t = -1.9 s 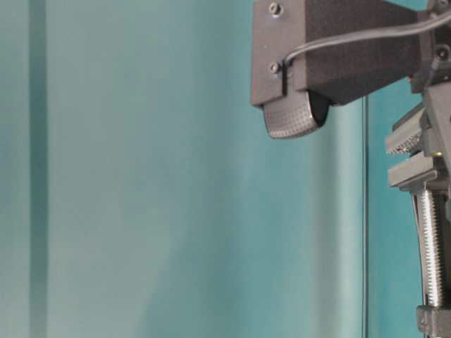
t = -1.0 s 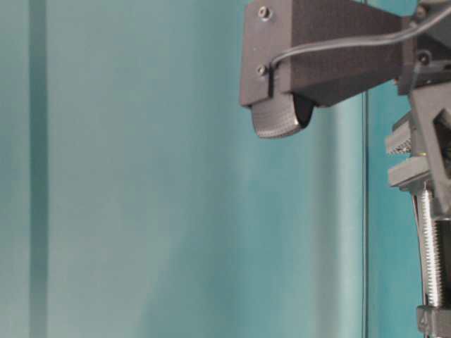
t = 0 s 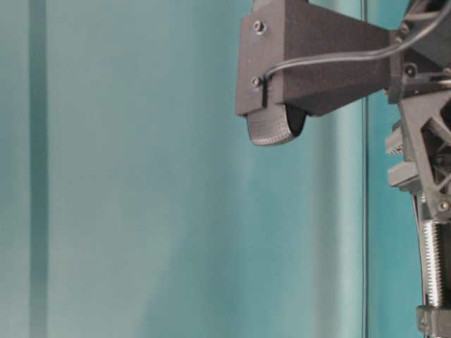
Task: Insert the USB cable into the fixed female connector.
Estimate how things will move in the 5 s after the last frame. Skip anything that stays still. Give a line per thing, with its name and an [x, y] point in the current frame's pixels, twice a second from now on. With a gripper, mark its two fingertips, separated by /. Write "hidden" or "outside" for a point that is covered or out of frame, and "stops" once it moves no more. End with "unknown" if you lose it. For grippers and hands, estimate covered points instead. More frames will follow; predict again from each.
right gripper: [443, 127]/[443, 141] [443, 127]/[443, 141] [443, 127]/[443, 141] [443, 127]/[443, 141] [443, 125]/[443, 143] [442, 124]/[443, 144] [442, 122]/[444, 146] [446, 122]/[447, 149] [447, 120]/[450, 151] [448, 109]/[450, 162] [437, 82]/[448, 138]

